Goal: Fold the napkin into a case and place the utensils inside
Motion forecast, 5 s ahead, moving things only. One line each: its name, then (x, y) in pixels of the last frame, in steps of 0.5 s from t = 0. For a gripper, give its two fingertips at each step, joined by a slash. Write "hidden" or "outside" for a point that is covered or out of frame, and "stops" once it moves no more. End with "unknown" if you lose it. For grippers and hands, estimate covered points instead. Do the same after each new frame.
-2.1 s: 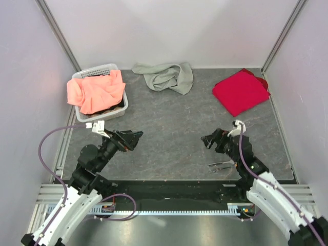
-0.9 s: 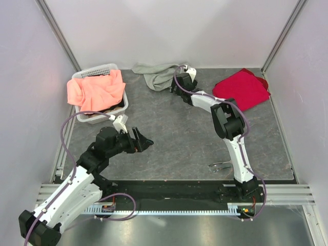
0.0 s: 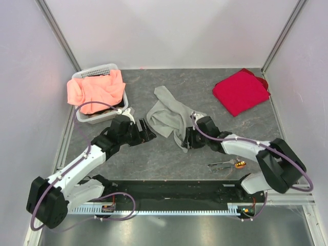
gray-green cloth napkin: (172, 116) (173, 120) (175, 120) (179, 125) (175, 126) (182, 121) (175, 127) (171, 130) (171, 130) (170, 130) (169, 128)
robot's left gripper: (143, 139)/(155, 136) (152, 141)/(163, 136) (161, 134)/(161, 134) (147, 137)/(147, 137) (134, 147)/(134, 147) (124, 125)/(124, 125) (133, 141)/(133, 141) (137, 144)/(137, 144) (138, 144)/(138, 144) (138, 144)/(138, 144) (137, 138)/(137, 138)
robot's right gripper: (182, 145)/(188, 144) (182, 129)/(194, 126) (190, 128)/(193, 127) (200, 109)/(200, 109) (199, 100)/(199, 100) (214, 92)/(214, 92) (185, 105)/(195, 103) (192, 138)/(197, 136) (190, 149)/(195, 147) (192, 151)/(194, 150) (196, 134)/(196, 134)

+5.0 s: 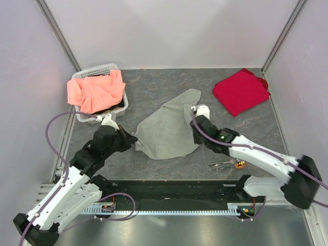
gray-green cloth napkin: (169, 128) (165, 128) (170, 131) (176, 134) (178, 133) (178, 130) (178, 129) (178, 129) (178, 129) (178, 128) (177, 126)
white plastic basket: (100, 93) (100, 93) (100, 93) (100, 93) (98, 93) (96, 92) (90, 92) stops
salmon-pink cloth: (97, 92) (97, 92) (97, 92) (97, 92) (95, 92) (92, 91) (89, 91) stops
robot's left gripper: (137, 138)/(137, 138) (98, 111)/(98, 111) (126, 102)/(126, 102) (139, 105)/(139, 105) (135, 99)/(139, 96) (138, 113)/(138, 113) (132, 110)/(132, 110) (139, 111)/(145, 108) (133, 106)/(140, 102) (138, 100)/(139, 99) (132, 84)/(136, 78)
robot's right gripper: (196, 134)/(196, 134) (249, 103)/(249, 103) (232, 89)/(232, 89) (213, 91)/(213, 91) (209, 82)/(219, 83) (201, 103)/(210, 105) (199, 96)/(208, 97) (198, 92)/(209, 94) (198, 91)/(208, 94) (196, 90)/(200, 92) (193, 73)/(197, 80)

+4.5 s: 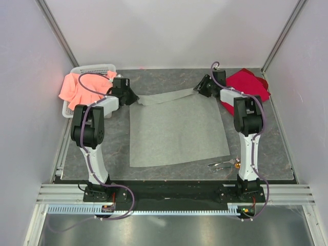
gray-green cloth napkin: (178, 128) (177, 126) (176, 123) (175, 121) (174, 119) (172, 117) stops
robot's left gripper: (138, 99)/(138, 98) (132, 83)/(136, 78) (155, 105)/(161, 102) (154, 129)/(160, 127) (145, 121)/(153, 118) (136, 140)/(143, 137) (128, 150)/(135, 146) (127, 155)/(133, 150) (127, 157)/(134, 153) (125, 161)/(131, 158) (128, 158)/(134, 155)
robot's right gripper: (195, 89)/(199, 92) (193, 72)/(198, 79) (205, 97)/(219, 102) (198, 130)/(210, 130) (198, 119)/(212, 120) (225, 133)/(232, 135) (224, 139)/(229, 141) (222, 140)/(226, 142) (224, 141)/(224, 141) (221, 139)/(221, 139) (221, 139)/(221, 139)

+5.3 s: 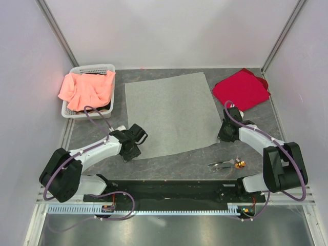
gray-green cloth napkin: (172, 116) (177, 117) (181, 118) (183, 121) (177, 133) (171, 120) (170, 120) (171, 126) (171, 129) stops
robot's left gripper: (130, 159)/(136, 156) (134, 157)/(134, 157) (134, 138)/(134, 138) (102, 113)/(102, 113) (125, 86)/(125, 86) (126, 80)/(126, 80) (126, 96)/(126, 96) (126, 128)/(126, 128) (123, 138)/(123, 138) (122, 142)/(122, 142) (123, 145)/(123, 145)
robot's right gripper: (220, 139)/(220, 139) (220, 138)/(220, 138) (223, 126)/(223, 126) (270, 105)/(270, 105) (232, 85)/(232, 85) (211, 80)/(211, 80) (209, 92)/(209, 92) (217, 125)/(217, 125) (216, 136)/(216, 136) (215, 138)/(215, 138) (214, 147)/(214, 147)

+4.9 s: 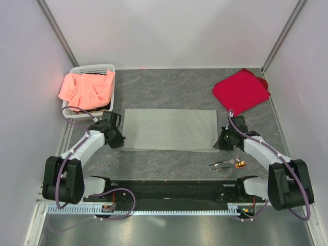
robot's left gripper: (123, 144)/(123, 144) (122, 146)/(122, 146) (120, 146)/(123, 144) (126, 142)/(127, 142) (129, 130)/(131, 128) (134, 116)/(135, 115) (135, 115)/(135, 114) (158, 110)/(158, 110) (157, 110)/(157, 110) (147, 107)/(147, 107) (141, 107)/(141, 107)
robot's right gripper: (215, 146)/(215, 146) (214, 147)/(214, 147) (212, 146)/(217, 148) (211, 142)/(214, 143) (211, 133)/(216, 135) (207, 115)/(212, 117) (206, 113)/(212, 114) (186, 110)/(187, 110) (185, 109)/(185, 109) (192, 108)/(192, 108) (197, 107)/(197, 107)

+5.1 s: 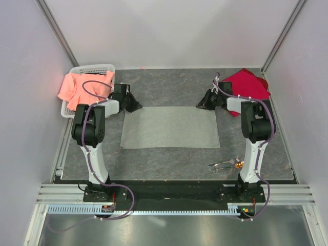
gray-green cloth napkin: (170, 128) (178, 127) (178, 127) (178, 127) (178, 127) (177, 127) (177, 127) (178, 127) (178, 127) (181, 128) (184, 128)
robot's left gripper: (141, 107)/(141, 107) (139, 104)/(139, 104) (142, 101)/(142, 101) (138, 104)/(138, 104) (138, 104)/(138, 104) (137, 106)/(137, 105) (154, 122)/(155, 121) (153, 128)/(155, 127) (164, 126)/(165, 126) (175, 129)/(175, 129) (188, 132)/(188, 132)
robot's right gripper: (198, 107)/(198, 107) (213, 107)/(214, 107) (190, 105)/(193, 105) (175, 108)/(176, 108) (188, 102)/(189, 103) (208, 102)/(218, 105) (219, 128)/(226, 130) (221, 131)/(225, 131) (220, 130)/(220, 130) (220, 123)/(220, 123) (217, 120)/(217, 120)

